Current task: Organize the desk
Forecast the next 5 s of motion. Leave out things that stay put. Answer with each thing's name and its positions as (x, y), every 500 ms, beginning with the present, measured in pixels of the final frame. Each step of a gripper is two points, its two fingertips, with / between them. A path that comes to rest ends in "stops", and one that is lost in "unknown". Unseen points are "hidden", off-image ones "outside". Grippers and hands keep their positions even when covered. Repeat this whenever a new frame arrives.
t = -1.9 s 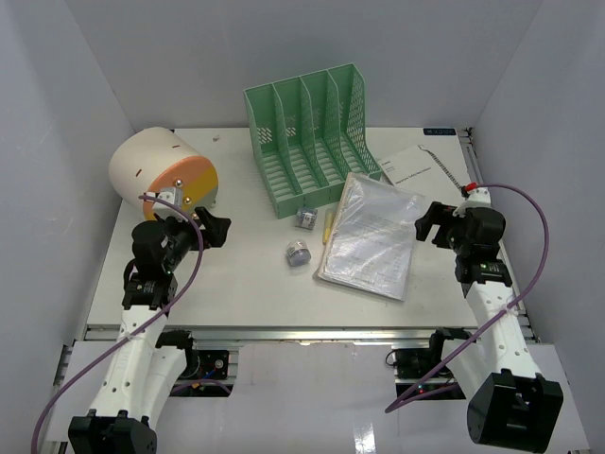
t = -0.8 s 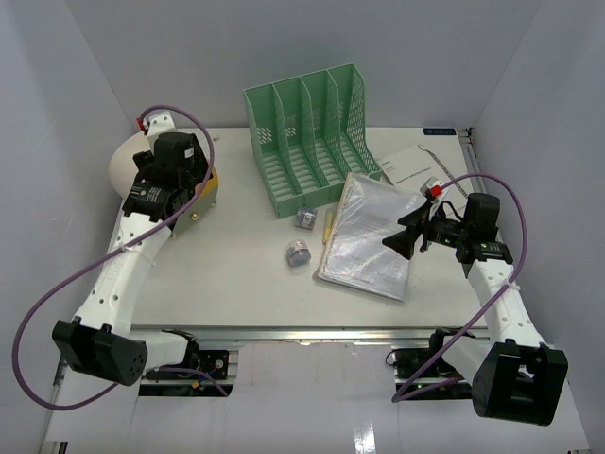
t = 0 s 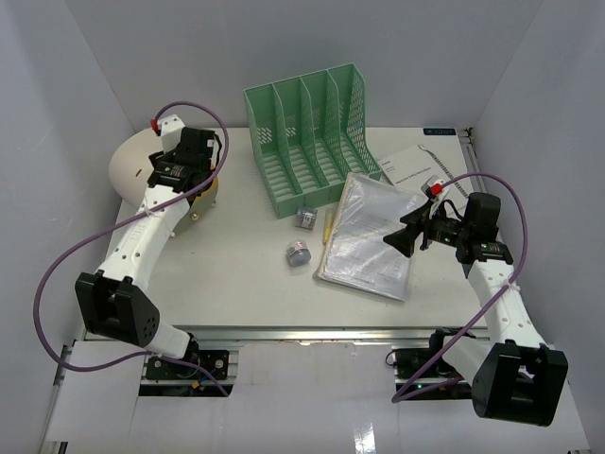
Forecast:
orange drawer: (177, 182) (177, 182) (177, 182) (177, 182) (185, 188) stops
robot's left gripper: (168, 183)/(191, 173) (172, 183)/(189, 175) (168, 188)/(184, 181) (175, 186)/(183, 182) (193, 199)/(201, 195) (198, 203)/(213, 196) (217, 198)/(248, 194) (259, 226)/(281, 229) (285, 231)/(308, 239) (304, 222)/(329, 234) (329, 216)/(352, 230)

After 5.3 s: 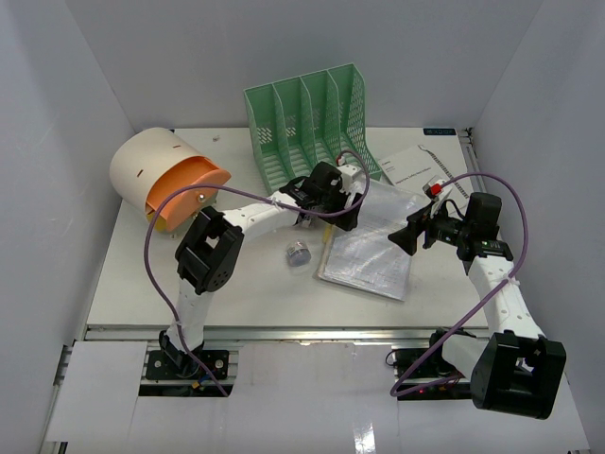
clear plastic document folder: (372, 236) (382, 244) (393, 252) (394, 252) (394, 253) (394, 253) (395, 253) (414, 247) (443, 240) (450, 242) (447, 246)
robot's left gripper: (333, 213)/(356, 225) (351, 220)/(360, 224) (375, 223)/(383, 227) (371, 233)/(385, 239) (311, 219)/(336, 229) (264, 240)/(294, 245) (259, 249)/(288, 250) (277, 252)/(304, 257) (321, 249)/(347, 253) (351, 266)/(380, 265) (351, 266)/(374, 262)
robot's right gripper: (389, 235)/(407, 218) (390, 234)/(408, 217) (393, 233)/(411, 217) (394, 233)/(413, 216) (368, 273)/(380, 247) (355, 290)/(369, 263) (358, 288)/(366, 272) (380, 266)/(380, 265) (429, 239)/(430, 239) (416, 265)/(436, 241) (408, 261)/(431, 238)

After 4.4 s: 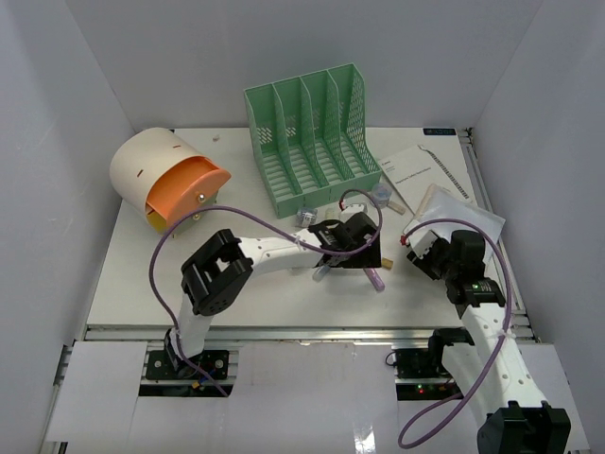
pink highlighter: (371, 271) (367, 274) (362, 277) (337, 266) (273, 210) hidden hidden hidden (189, 181) stops
robot's left gripper: (348, 262)/(377, 262) (351, 264)/(376, 260) (356, 268)/(365, 267) (349, 270)/(357, 271) (287, 197)/(296, 201) (199, 148)/(208, 154) (182, 146)/(191, 152) (172, 150)/(205, 167) (223, 190)/(251, 198) (231, 245)/(253, 249) (243, 254)/(258, 246)
robot's right gripper: (422, 259)/(434, 245) (410, 262)/(431, 238) (404, 260)/(427, 238) (397, 250)/(422, 228) (391, 254)/(414, 231) (389, 255)/(411, 232) (388, 257)/(410, 233) (383, 262)/(400, 237) (345, 251)/(366, 235) (341, 236)/(359, 227) (348, 233)/(354, 230)

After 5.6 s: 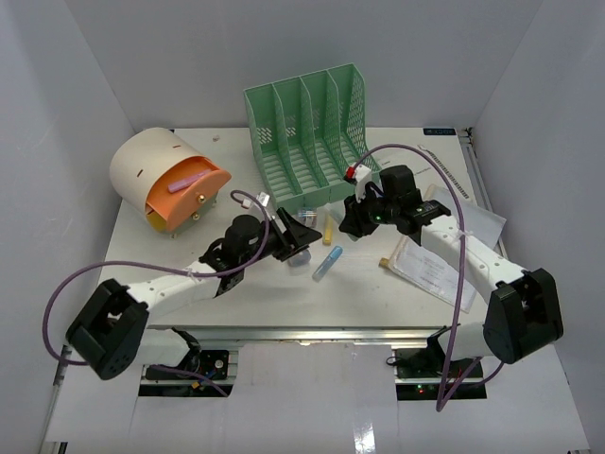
green highlighter: (344, 225) (326, 216) (307, 206) (291, 199) hidden (168, 180) hidden hidden hidden hidden hidden
robot's left gripper: (307, 244)/(320, 234) (329, 218)/(338, 211) (331, 216)/(334, 214) (264, 172)/(271, 171) (166, 153)/(172, 154) (162, 157)/(190, 166) (222, 152)/(253, 162) (327, 240)/(341, 243) (337, 215)/(351, 217) (324, 223)/(336, 226) (327, 227)/(334, 229)
robot's right gripper: (340, 227)/(345, 223) (338, 232)/(342, 227) (332, 240)/(347, 219) (359, 253)/(369, 228) (361, 256)/(370, 231) (363, 255)/(371, 230) (363, 255)/(371, 231) (371, 244)/(388, 227) (377, 240)/(397, 225) stops

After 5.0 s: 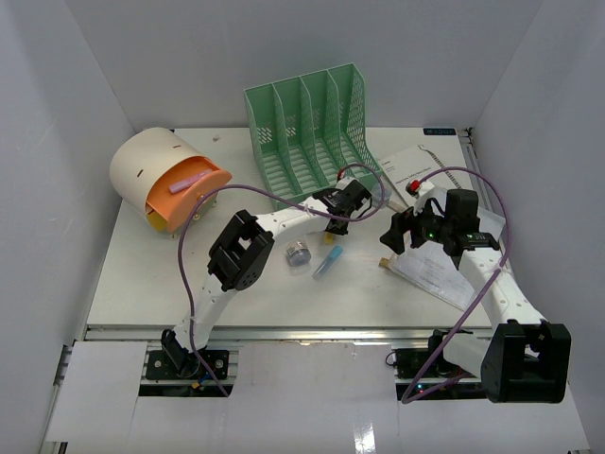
blue highlighter: (327, 263) (327, 263) (327, 263) (327, 263) (327, 263) (327, 263) (330, 262) (333, 261) (336, 260) (334, 256) (331, 247)
robot's left gripper: (327, 227)/(334, 229) (323, 208)/(330, 213) (191, 160)/(200, 164) (162, 170)/(171, 174) (155, 160)/(189, 172) (201, 161)/(237, 173) (242, 263)/(262, 269) (255, 272)/(270, 276) (269, 283)/(278, 280) (303, 256)/(315, 251) (309, 237)/(321, 230)
robot's right gripper: (381, 238)/(401, 224) (383, 236)/(403, 223) (382, 237)/(402, 223) (382, 237)/(402, 223) (381, 238)/(401, 223) (352, 302)/(340, 272) (333, 277)/(318, 252) (330, 270)/(324, 262) (334, 264)/(332, 258) (325, 262)/(326, 256) (324, 239)/(328, 234)

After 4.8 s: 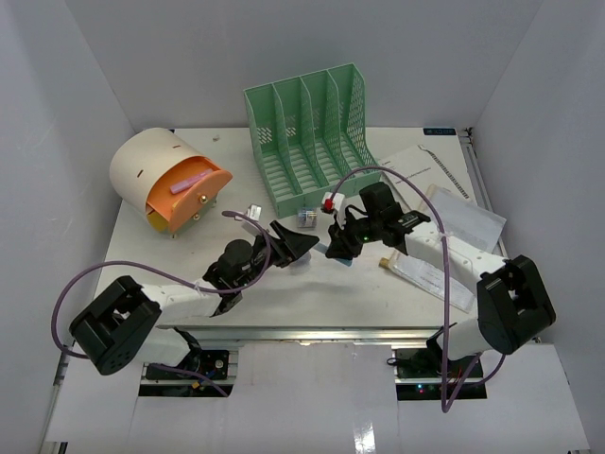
orange drawer: (187, 190) (187, 190) (187, 190) (187, 190) (187, 190) (187, 190) (187, 190) (187, 190) (186, 190) (183, 187) (177, 184)
blue highlighter: (333, 253) (330, 240) (328, 238) hidden hidden hidden hidden hidden (179, 182) (179, 182) hidden
robot's left gripper: (306, 243)/(318, 237) (310, 236)/(320, 229) (318, 224)/(320, 223) (309, 216)/(313, 215) (223, 151)/(230, 152) (170, 153)/(176, 155) (163, 152)/(197, 163) (234, 168)/(234, 168) (233, 223)/(233, 223) (202, 202)/(220, 211) (186, 180)/(215, 195)
robot's right gripper: (326, 254)/(329, 248) (322, 237)/(326, 232) (319, 236)/(323, 230) (333, 256)/(338, 226) (356, 266)/(359, 235) (355, 270)/(357, 239) (356, 270)/(358, 239) stops

